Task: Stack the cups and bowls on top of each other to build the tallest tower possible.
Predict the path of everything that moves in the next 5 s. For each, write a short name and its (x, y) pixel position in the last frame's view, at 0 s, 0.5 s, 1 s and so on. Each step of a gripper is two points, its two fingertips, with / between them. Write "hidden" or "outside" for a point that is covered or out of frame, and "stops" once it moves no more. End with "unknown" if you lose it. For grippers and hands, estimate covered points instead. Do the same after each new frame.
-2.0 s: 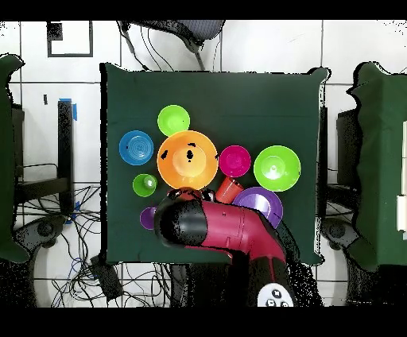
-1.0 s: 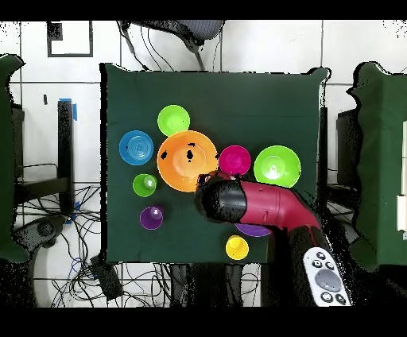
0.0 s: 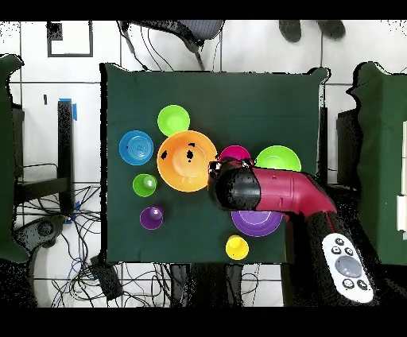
gripper: (223, 163)/(236, 162) (215, 160)/(228, 158) (206, 157)/(220, 154) (195, 159)/(209, 155) (174, 161)/(187, 156) (163, 171)/(176, 166) (164, 181)/(176, 176) (165, 184)/(178, 181) (160, 184)/(173, 181) (160, 188)/(172, 185) (164, 200)/(175, 197)

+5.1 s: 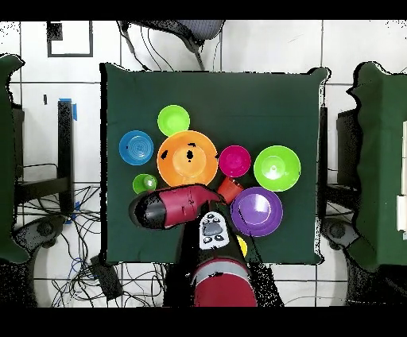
gripper: (165, 202)/(176, 199) (165, 205)/(177, 202) (158, 202)/(169, 199) (158, 204)/(170, 200) (159, 209)/(171, 206) (160, 209)/(171, 206) (160, 209)/(171, 206) (159, 209)/(171, 206) (157, 212)/(168, 209) (155, 217)/(167, 214) (155, 220)/(167, 217)

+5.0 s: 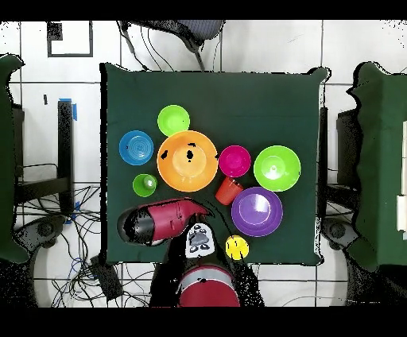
gripper: (155, 221)/(167, 218) (156, 229)/(167, 226) (157, 228)/(168, 225) (160, 224)/(161, 224) (160, 224)/(161, 224) (167, 223)/(167, 223) (192, 221)/(192, 221) (200, 220)/(200, 220) (204, 222)/(204, 222) (209, 227)/(209, 227) (217, 241)/(217, 241)

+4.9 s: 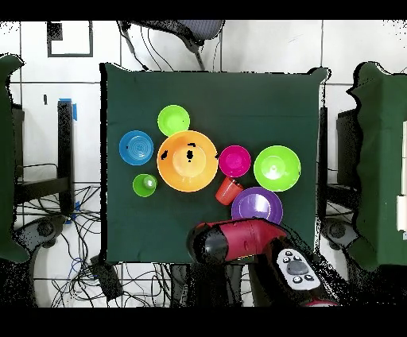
purple cup: hidden (211, 253) (213, 266) (213, 271) hidden hidden (210, 267) (209, 265) (208, 264) (205, 256) (204, 245)
gripper: (211, 232)/(211, 232) (221, 251)/(221, 251) (223, 264)/(223, 264) (221, 267)/(221, 267) (219, 269)/(219, 269) (219, 265)/(219, 265) (219, 263)/(219, 263) (219, 261)/(219, 261) (218, 261)/(218, 261) (215, 256)/(215, 256) (212, 241)/(212, 241)

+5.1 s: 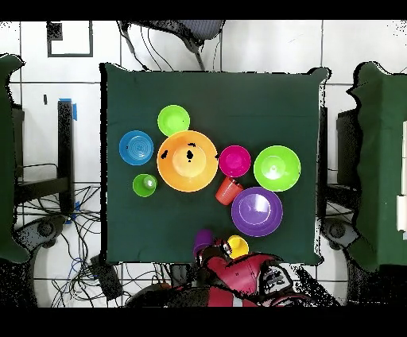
purple cup: (203, 243) (206, 243) (209, 246) (212, 248) (214, 247) (217, 244) stops
gripper: (212, 239)/(212, 239) (215, 239)/(215, 239) (218, 243)/(218, 243) (222, 244)/(222, 244) (222, 246)/(224, 245) (220, 249)/(230, 244) (220, 249)/(230, 244) (219, 249)/(229, 243) (219, 242)/(229, 236) (225, 234)/(236, 229) (237, 236)/(248, 232)

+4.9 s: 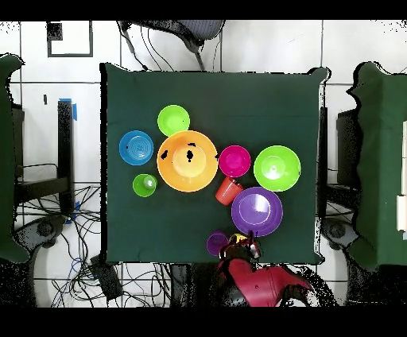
gripper: (234, 235)/(246, 231) (242, 243)/(254, 241) (235, 253)/(248, 253) (226, 261)/(239, 261) (221, 264)/(233, 263) (219, 262)/(232, 261) (218, 263)/(230, 261) (218, 263)/(230, 261) (219, 264)/(231, 262) (222, 260)/(234, 258) (226, 257)/(238, 255)

